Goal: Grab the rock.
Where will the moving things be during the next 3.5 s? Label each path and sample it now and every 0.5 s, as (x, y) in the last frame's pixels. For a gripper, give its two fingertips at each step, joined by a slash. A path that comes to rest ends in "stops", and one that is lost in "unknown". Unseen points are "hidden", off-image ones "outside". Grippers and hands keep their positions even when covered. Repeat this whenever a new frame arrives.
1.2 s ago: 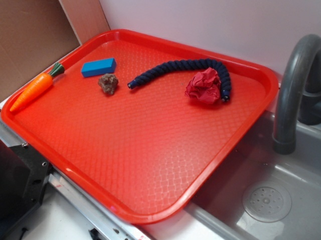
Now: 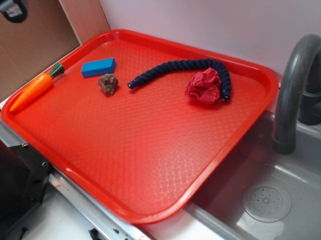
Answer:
robot's right gripper: outside/(34, 11) (97, 4)/(81, 31) (116, 32)/(99, 56) (115, 59)/(98, 80) (116, 77)/(101, 98) (116, 81)/(104, 99) (104, 58)/(102, 77) (52, 5)/(67, 15)

